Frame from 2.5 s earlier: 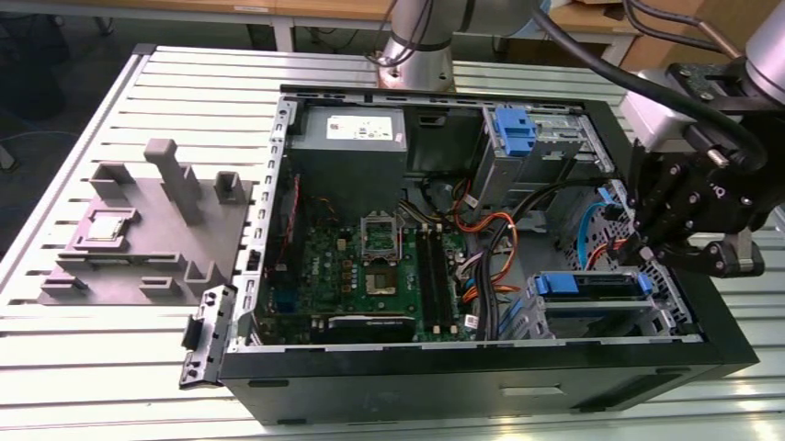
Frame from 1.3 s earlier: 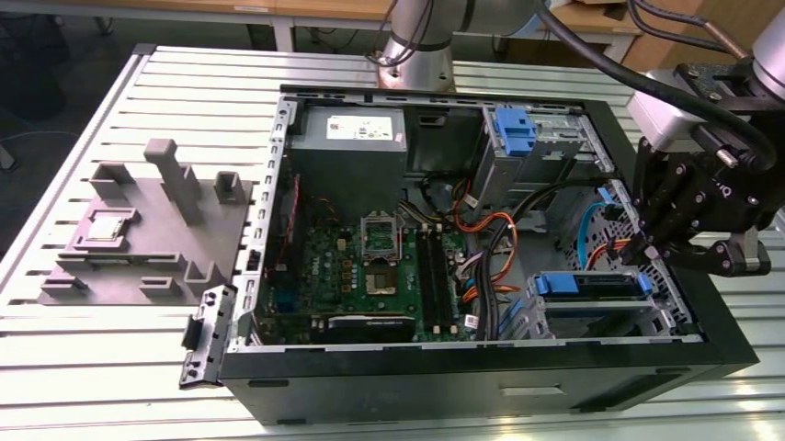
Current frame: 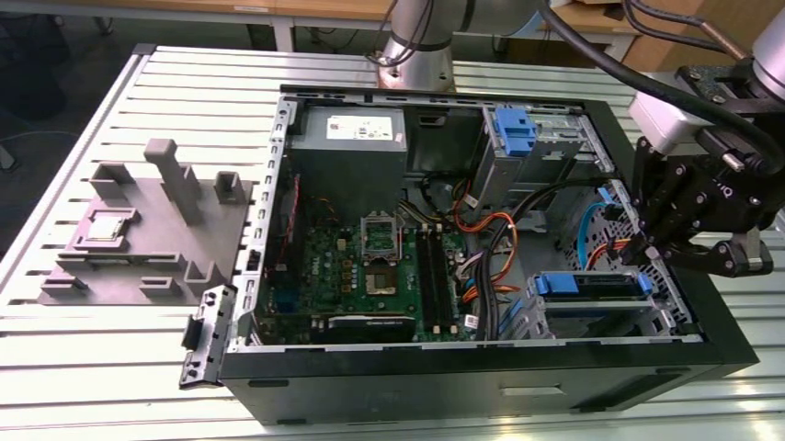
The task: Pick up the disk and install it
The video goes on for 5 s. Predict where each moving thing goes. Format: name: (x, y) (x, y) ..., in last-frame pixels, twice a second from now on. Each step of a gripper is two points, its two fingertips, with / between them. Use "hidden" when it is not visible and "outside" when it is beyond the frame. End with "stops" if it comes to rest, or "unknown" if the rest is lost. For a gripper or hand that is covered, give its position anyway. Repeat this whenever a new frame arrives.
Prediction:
gripper: (633, 256)/(635, 259) (640, 254)/(641, 256) (646, 248)/(647, 250) (647, 247)/(648, 249) (646, 248)/(648, 250) (646, 248)/(647, 250) (650, 251)/(651, 253) (655, 251)/(657, 253) stops

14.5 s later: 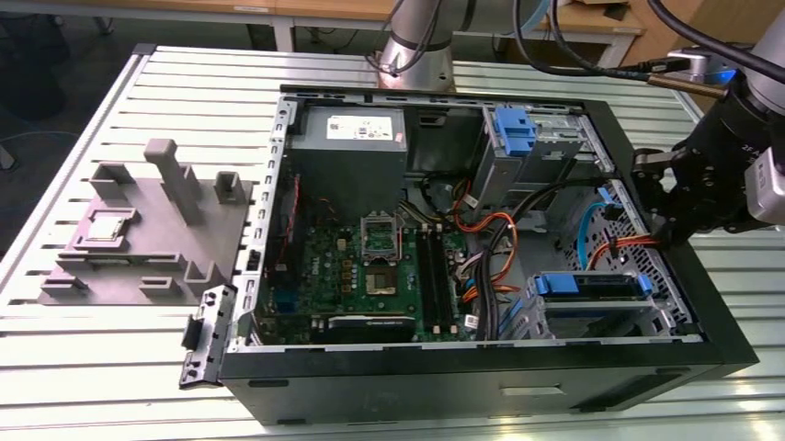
multicolored power cable with black connector: (623, 244) (623, 243) (623, 242) (623, 242) (623, 242) (621, 241) (611, 240) stops
gripper: (660, 234)/(677, 238) (663, 235)/(676, 238) (666, 235)/(675, 237) (668, 233)/(677, 235) (669, 233)/(677, 235) (663, 233)/(671, 235) (647, 234)/(655, 236) (648, 236)/(655, 238) (649, 239)/(657, 242) (650, 242)/(658, 245) (641, 242)/(648, 246)

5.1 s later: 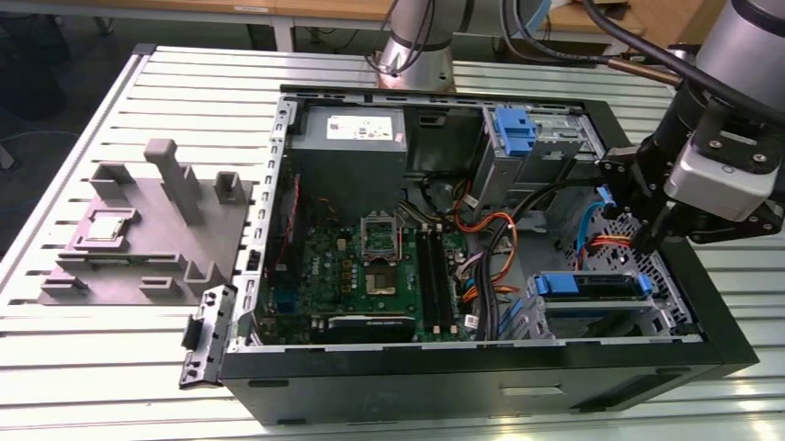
gripper: (641, 242)/(648, 246) (641, 244)/(648, 247) (638, 245)/(645, 249) (628, 243)/(634, 247) (628, 245)/(635, 249) (629, 247)/(635, 251) (629, 248)/(635, 253) (629, 250)/(635, 255) (629, 251)/(634, 257) stops

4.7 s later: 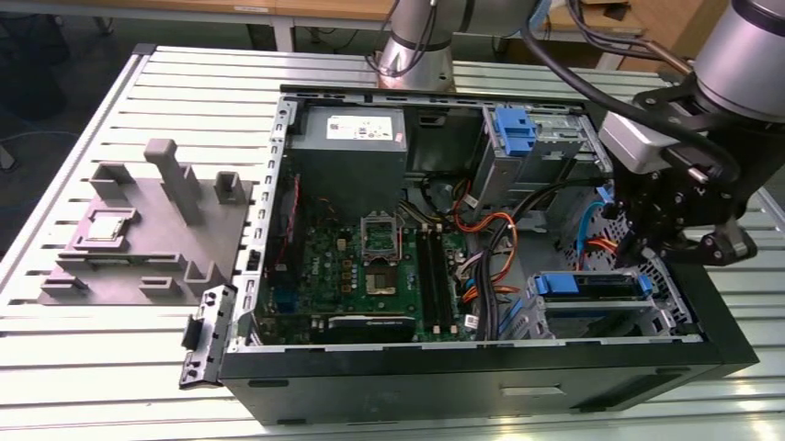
gripper: (629, 254)/(633, 260) (629, 256)/(632, 262) (628, 259)/(631, 265) (626, 262)/(629, 267) (625, 264)/(629, 270) (624, 266)/(627, 272) stops

